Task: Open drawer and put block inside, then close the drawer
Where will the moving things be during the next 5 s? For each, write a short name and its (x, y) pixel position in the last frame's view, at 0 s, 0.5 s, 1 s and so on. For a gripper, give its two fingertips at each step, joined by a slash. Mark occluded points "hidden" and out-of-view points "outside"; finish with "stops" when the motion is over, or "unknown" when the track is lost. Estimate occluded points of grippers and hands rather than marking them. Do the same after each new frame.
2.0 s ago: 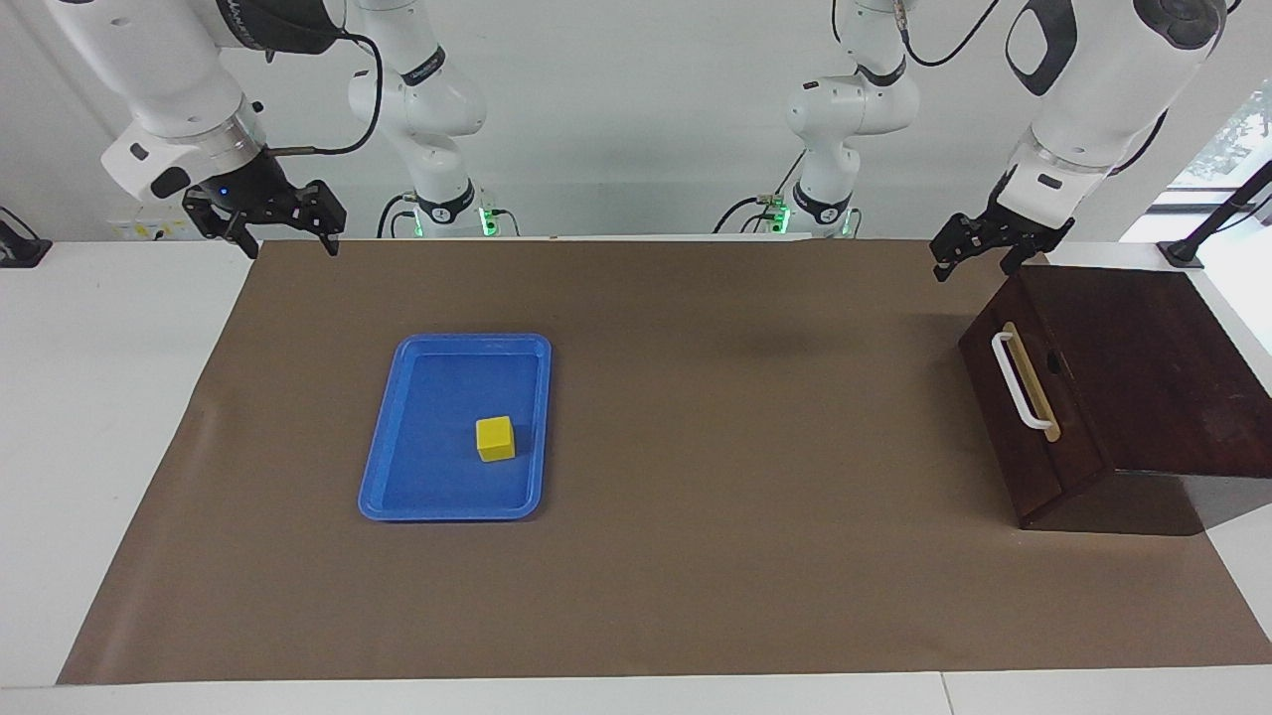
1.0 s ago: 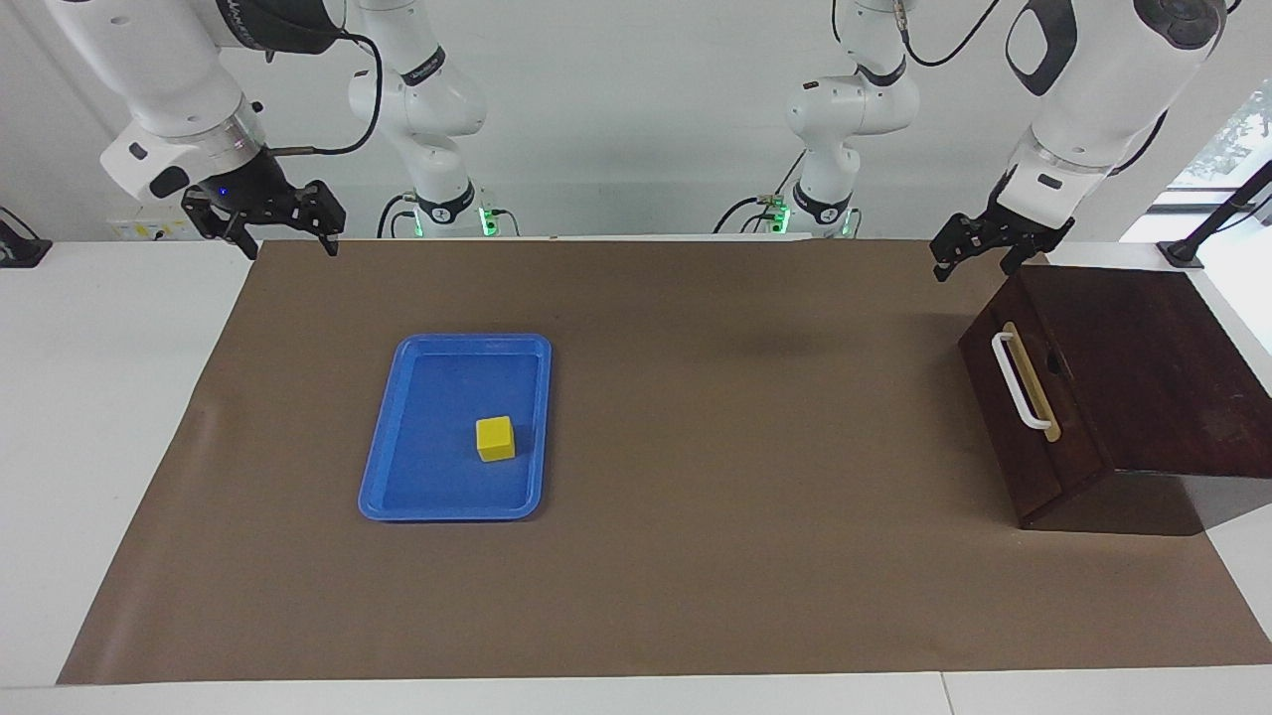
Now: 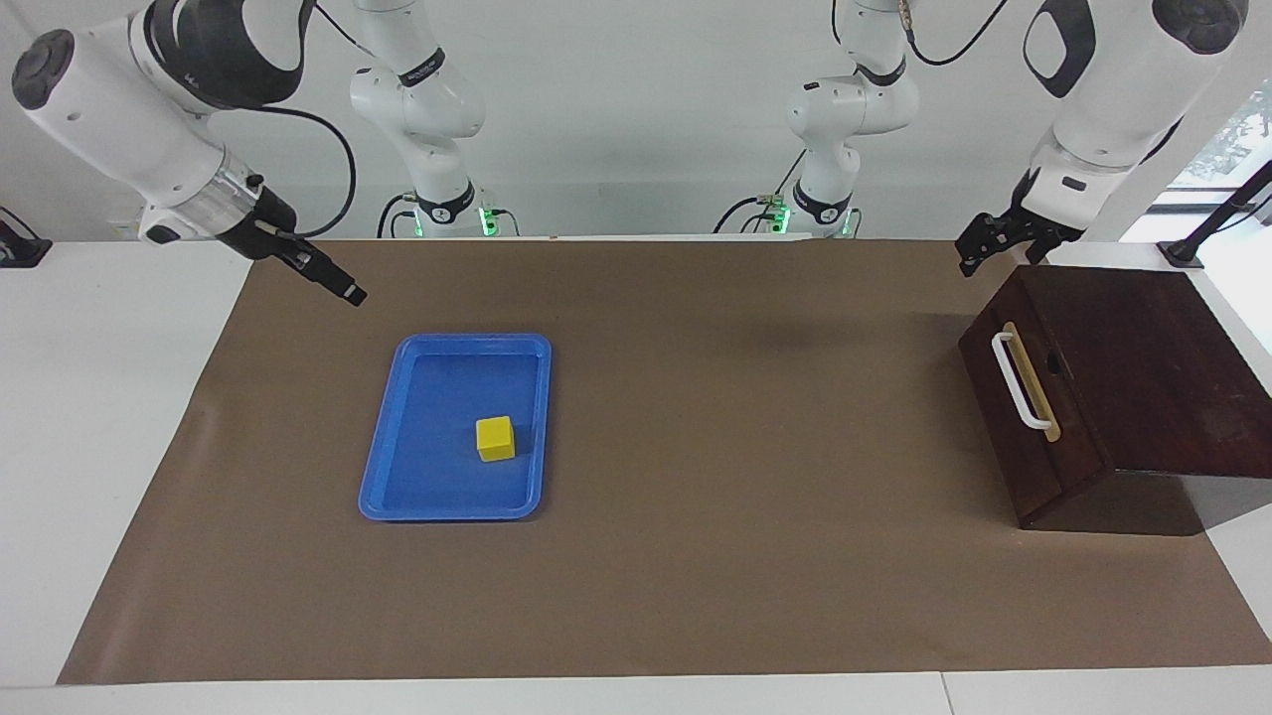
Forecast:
robot's left gripper: (968, 271)/(1029, 260) (1015, 265)/(1072, 248) (1009, 265)/(1067, 249) (968, 268)/(1031, 256) (931, 309)/(1001, 300) (942, 362)/(1012, 354) (965, 393)/(1034, 384) (974, 402)/(1040, 393) (973, 402)/(1040, 394) (965, 405)/(1031, 398) (955, 406)/(1020, 400)
robot's right gripper: (324, 274)/(361, 298) (405, 326)/(410, 373) (435, 345)/(436, 395) (435, 359)/(435, 410) (440, 382)/(440, 432) (467, 400)/(465, 450) (486, 409)/(487, 457) (485, 413)/(487, 460) stops

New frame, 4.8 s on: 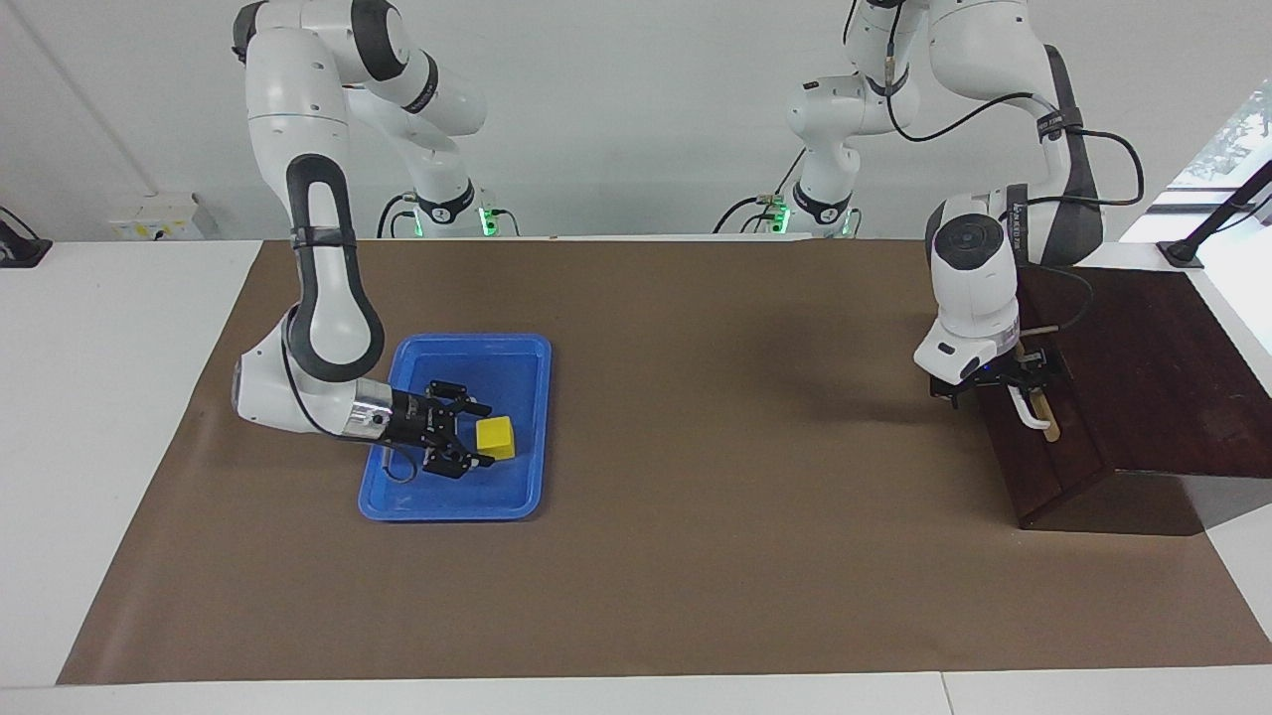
yellow block: (495, 439) (495, 439) (496, 410) (511, 366) (549, 334) (583, 321) (595, 321) (615, 319) (641, 315) (664, 314) (677, 311)
wooden drawer with white handle: (1087, 387) (1070, 387) (1048, 386) (1026, 385) (1019, 385) stops
robot's left gripper: (959, 405)/(1024, 399) (939, 405)/(1004, 401) (917, 404)/(981, 401) (894, 400)/(957, 399) (886, 399)/(949, 399) (882, 399)/(944, 399) (880, 387)/(946, 386) (877, 356)/(946, 354) (833, 338)/(881, 309) (787, 330)/(794, 282) (744, 330)/(738, 277)
robot's right gripper: (491, 414)/(494, 459) (497, 424)/(499, 451) (503, 417)/(505, 446) (508, 348)/(511, 380) (559, 308)/(563, 341) (583, 300)/(588, 333) (593, 301)/(598, 333) (615, 301)/(620, 333) (639, 298)/(644, 328) (664, 295)/(669, 325) (671, 292)/(675, 323)

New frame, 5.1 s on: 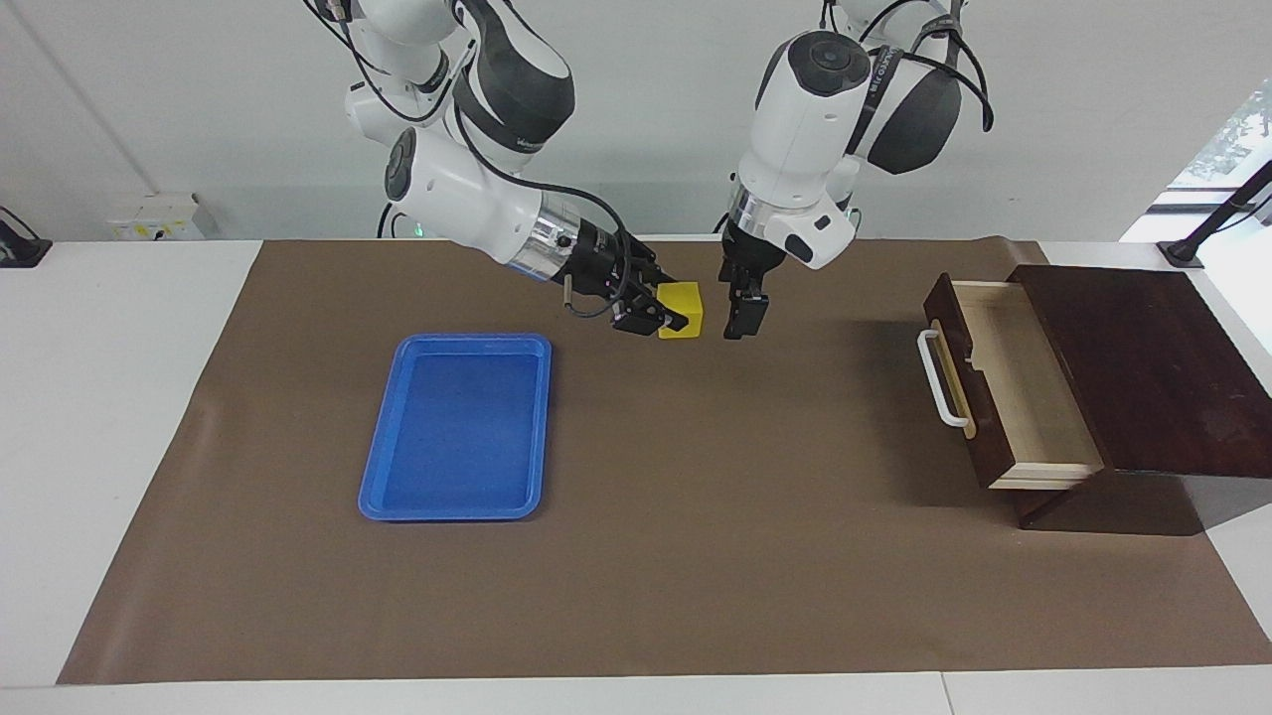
yellow block: (680, 310) (697, 308) (694, 309) (694, 310) (695, 308) (696, 308) (707, 312) (776, 331) (917, 351) (989, 345) (1011, 358)
robot's left gripper: (734, 335)/(728, 282) (727, 344)/(718, 290) (719, 341)/(711, 287) (713, 334)/(705, 283) (714, 329)/(709, 298) (714, 329)/(708, 298) (717, 331)/(712, 300) (784, 357)/(782, 324) (952, 375)/(950, 341) (1019, 367)/(1014, 335) (1032, 379)/(1025, 350)
robot's right gripper: (677, 291)/(682, 322) (694, 290)/(699, 320) (694, 291)/(699, 321) (694, 291)/(699, 321) (695, 289)/(700, 319) (695, 289)/(699, 320) (682, 281)/(682, 337) (527, 323)/(524, 380) (424, 301)/(461, 335) (333, 275)/(399, 282) (276, 260)/(355, 254)

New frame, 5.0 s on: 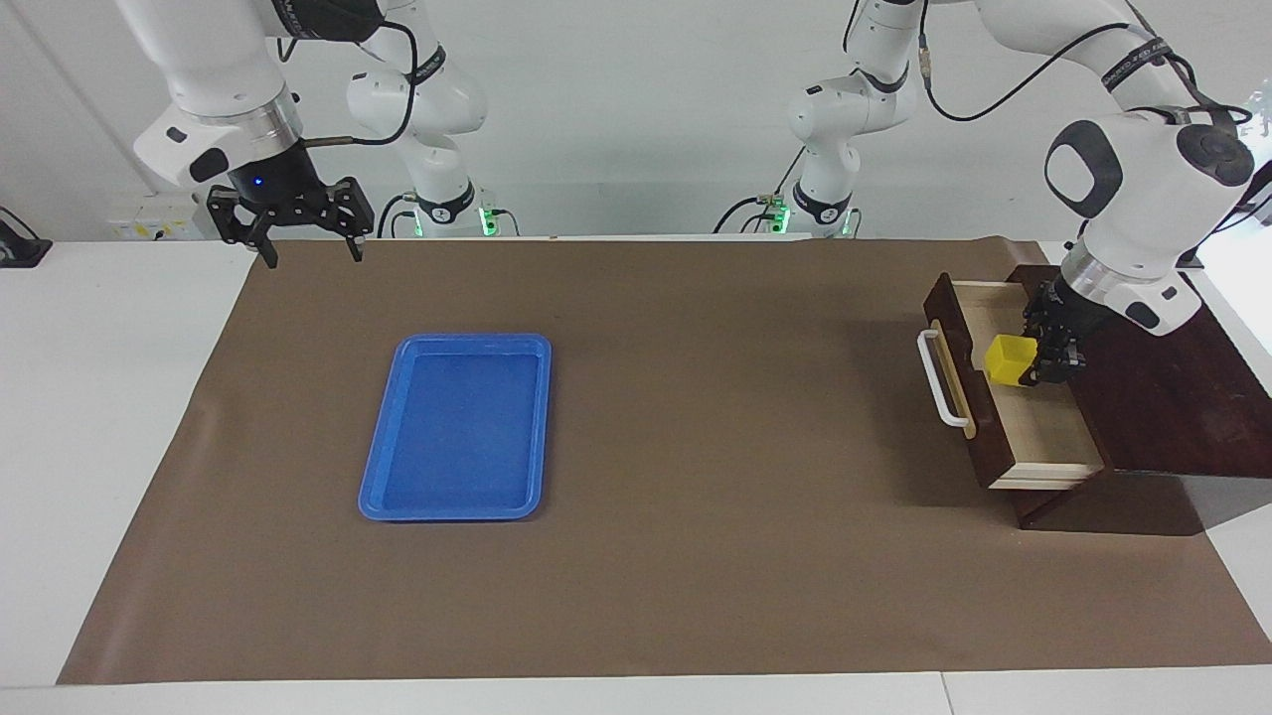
wooden drawer with white handle: (1012, 385) (1012, 385) (1012, 385) (1012, 385) (1012, 385) (1012, 385) (1012, 385) (1017, 385) (1041, 385) (1073, 387) (1086, 387)
robot's left gripper: (1030, 380)/(1024, 351) (1022, 392)/(1015, 364) (1013, 394)/(1004, 366) (1012, 394)/(1000, 365) (1011, 394)/(998, 363) (1042, 380)/(1020, 329) (967, 366)/(955, 314) (955, 399)/(942, 349) (997, 403)/(984, 354) (1049, 402)/(1035, 355) (1056, 400)/(1041, 354)
robot's right gripper: (276, 261)/(355, 254) (295, 274)/(367, 274) (298, 274)/(368, 274) (296, 273)/(365, 272) (300, 256)/(369, 257) (297, 266)/(366, 267) (293, 263)/(363, 264) stops

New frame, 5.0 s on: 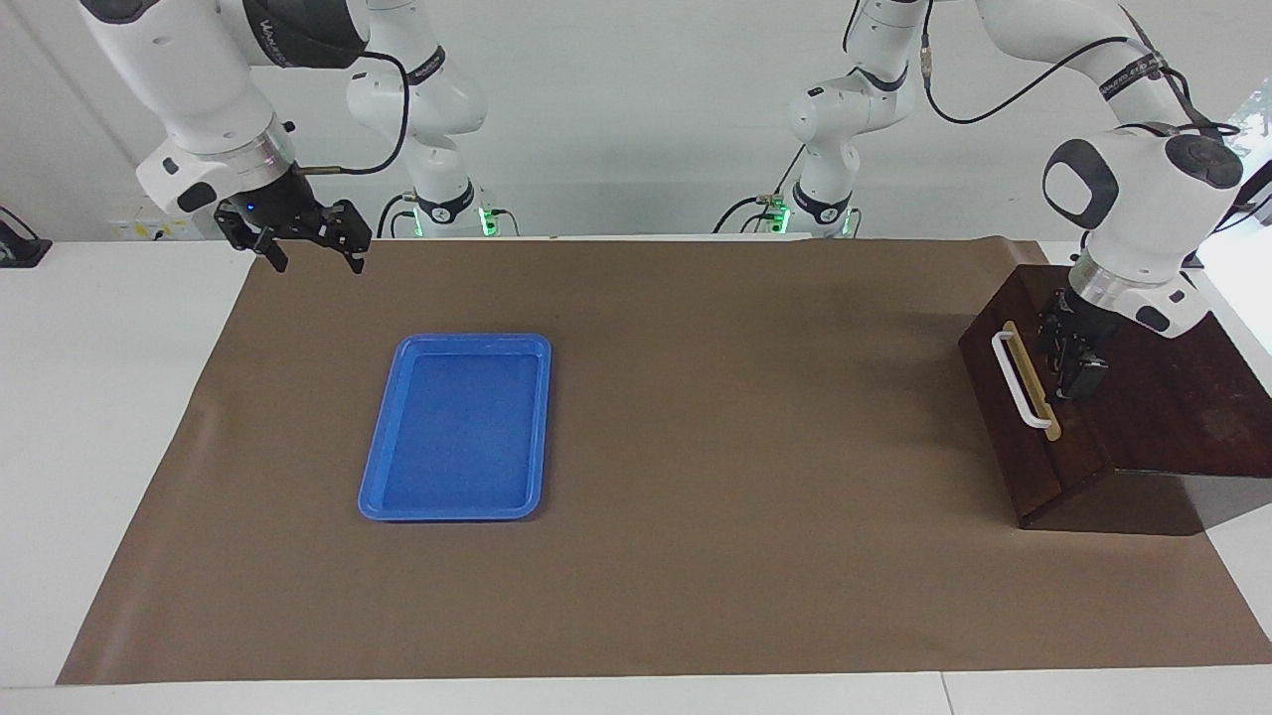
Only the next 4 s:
robot's left gripper: (1056, 400)/(1041, 354) (1065, 383)/(1054, 335) (1032, 361)/(1050, 320) (1002, 360)/(1031, 323) (975, 349)/(1022, 324) (958, 322)/(1015, 312) (946, 300)/(1006, 293) stops

